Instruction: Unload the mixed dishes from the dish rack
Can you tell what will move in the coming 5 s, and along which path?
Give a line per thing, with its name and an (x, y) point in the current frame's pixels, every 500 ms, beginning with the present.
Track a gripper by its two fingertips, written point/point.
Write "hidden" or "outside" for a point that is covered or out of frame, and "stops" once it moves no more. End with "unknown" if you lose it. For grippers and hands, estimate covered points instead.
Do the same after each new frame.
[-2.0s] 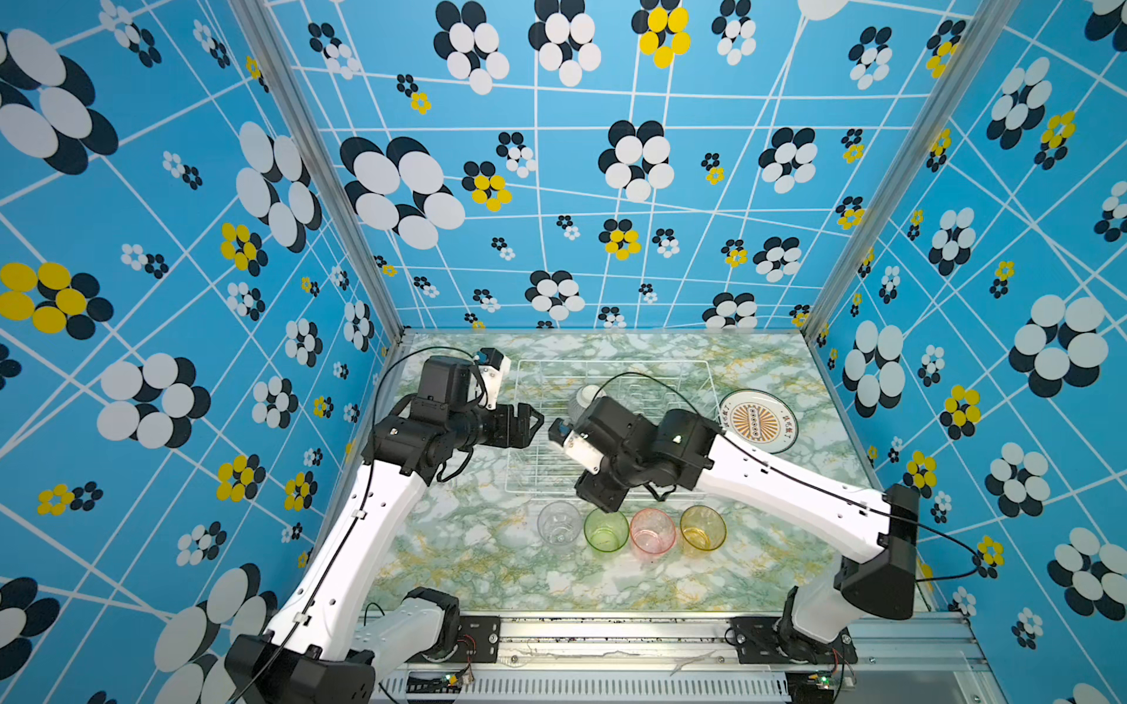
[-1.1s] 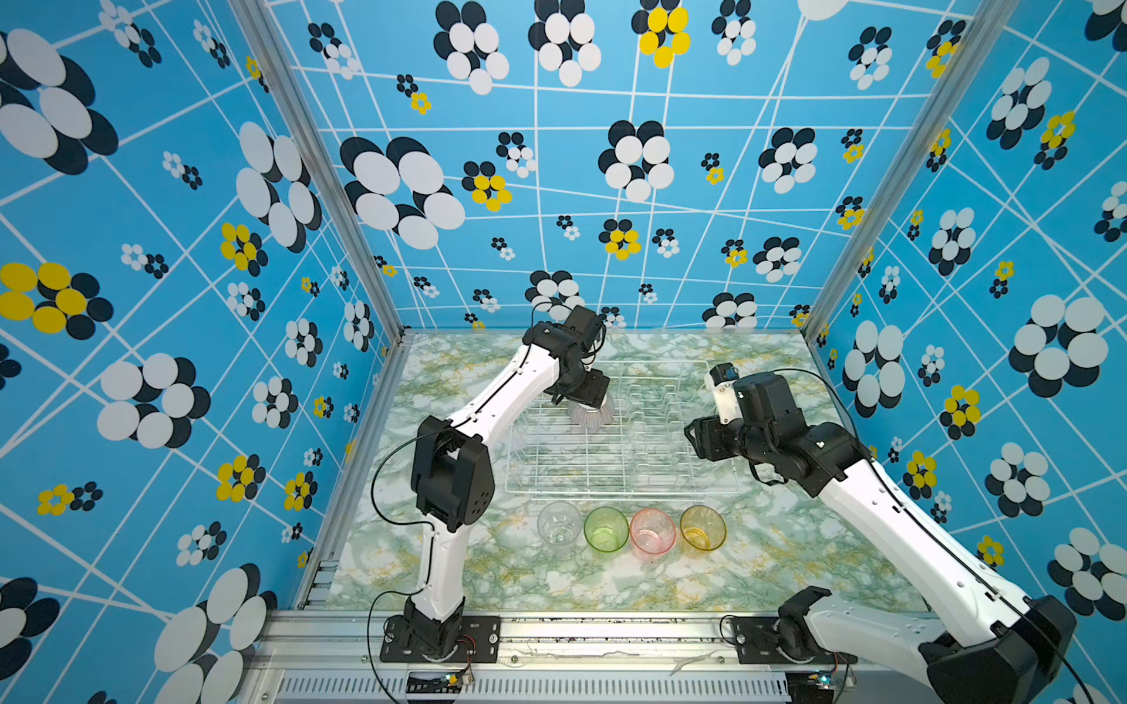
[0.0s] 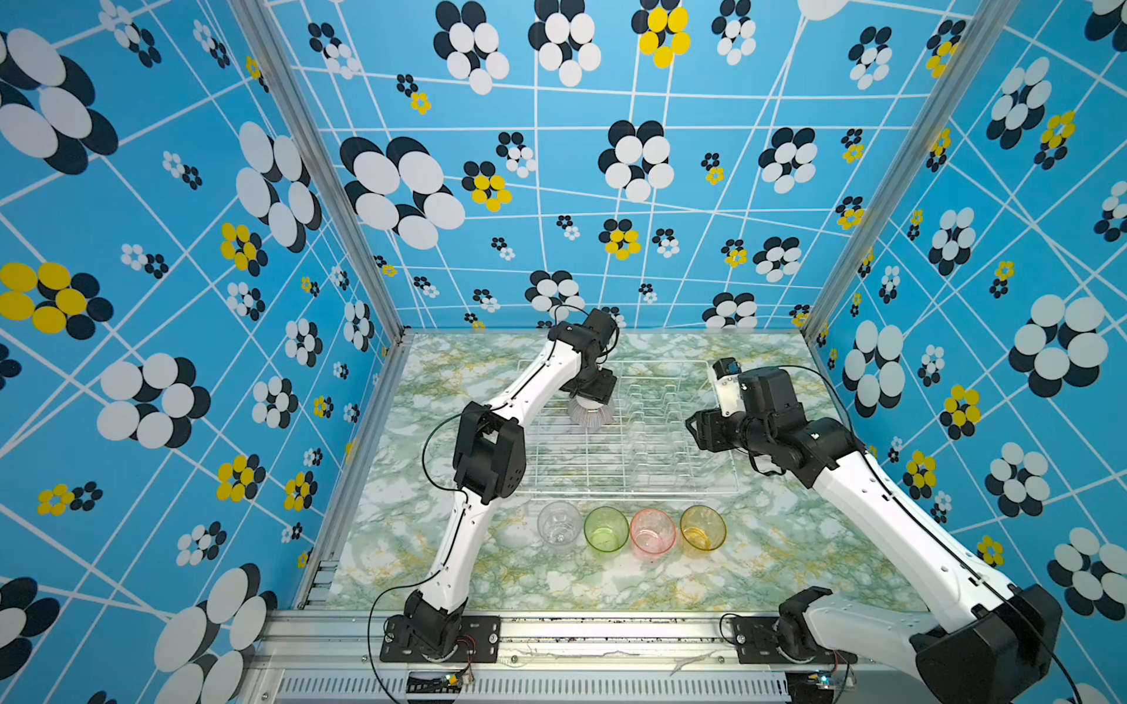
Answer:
translucent mauve glass bowl: (592, 408) (592, 408) (592, 408) (589, 411) (584, 418) (580, 422) (587, 419) (599, 414) (611, 409) (619, 405) (623, 402)
robot's left gripper: (576, 390)/(605, 399) (578, 395)/(604, 403) (582, 393)/(601, 400) (580, 394)/(599, 400) (573, 403)/(592, 409) (568, 409)/(587, 413) (573, 405)/(592, 407) (581, 399)/(599, 398) (592, 394)/(607, 391) stops
robot's right gripper: (688, 423)/(715, 418) (688, 425)/(715, 420) (685, 427)/(712, 422) (680, 425)/(706, 421) (650, 436)/(669, 435) (635, 438)/(649, 440) (626, 442)/(636, 444) (624, 437)/(630, 439) (622, 423)/(626, 424) (623, 407)/(625, 408) (622, 396)/(622, 398)

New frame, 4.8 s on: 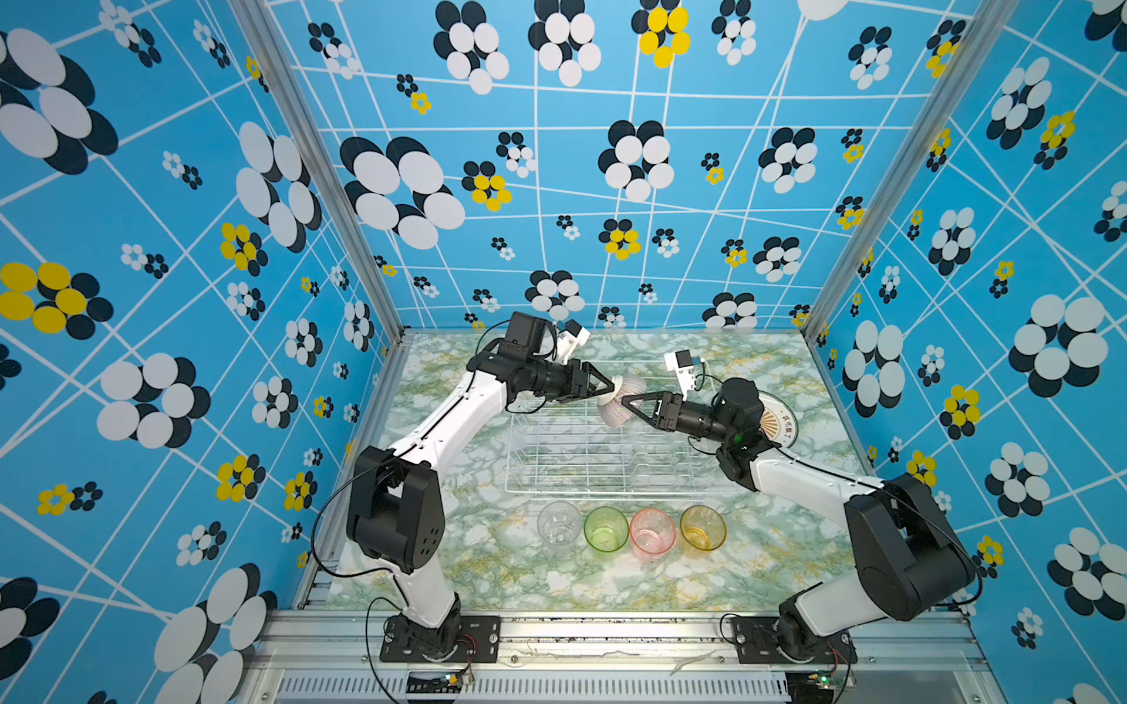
translucent mauve glass bowl: (622, 403) (625, 401) (624, 408) (598, 414) (509, 512) hidden (510, 530) (511, 526) (511, 526) (511, 526) hidden
robot's left gripper: (600, 390)/(613, 387) (601, 390)/(614, 387) (590, 386)/(608, 383) (500, 400)/(533, 397) (444, 430)/(486, 425) (407, 440)/(459, 431) (407, 440)/(459, 431) (410, 439)/(461, 431) stops
robot's right gripper: (623, 400)/(624, 401) (620, 393)/(620, 394) (620, 402)/(621, 403) (590, 422)/(591, 420) (509, 544)/(509, 540) (501, 576)/(501, 572) (514, 563)/(513, 559) (519, 556)/(518, 553) (518, 555)/(518, 551) (517, 561)/(514, 542) (512, 554)/(510, 532)

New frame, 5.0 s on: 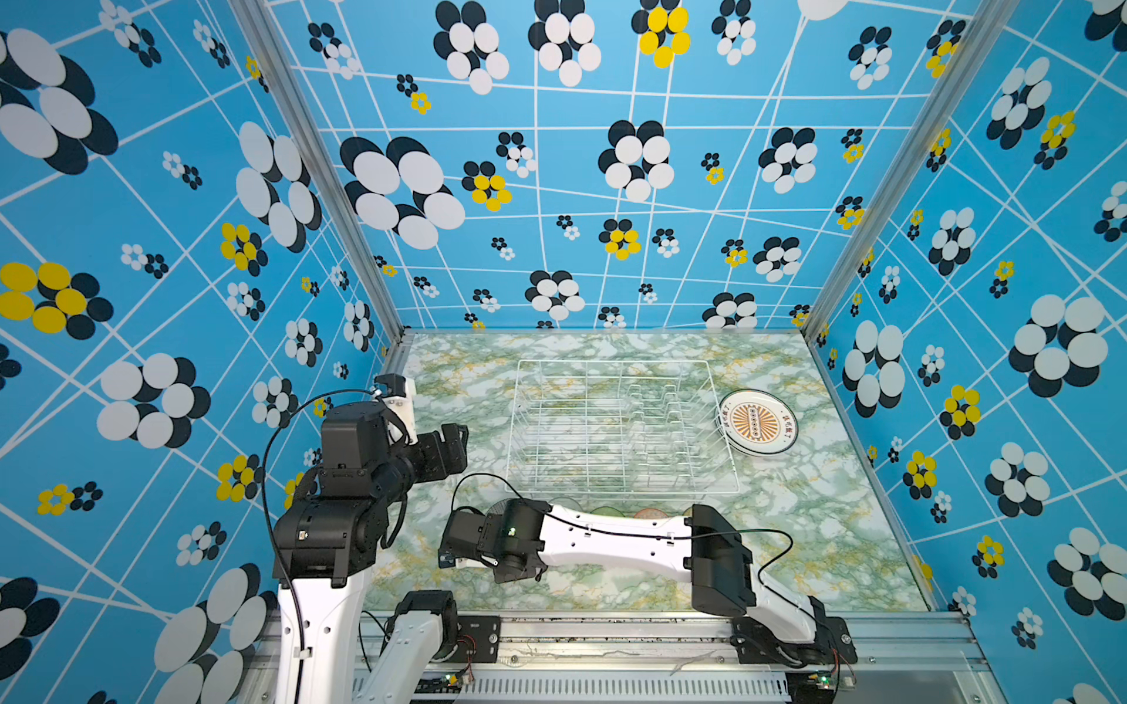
robot's left gripper: (417, 437)/(466, 430) (421, 432)/(469, 424) (432, 427)/(478, 418) (438, 419)/(483, 409) (440, 445)/(483, 440) (452, 420)/(492, 419) (456, 426)/(496, 428) stops
robot's right gripper: (512, 554)/(510, 532) (526, 533)/(527, 509) (632, 432)/(654, 408) (755, 408)/(788, 410) (760, 411)/(793, 417) (764, 420)/(796, 427) (767, 429)/(797, 438) (759, 422)/(788, 430) stops

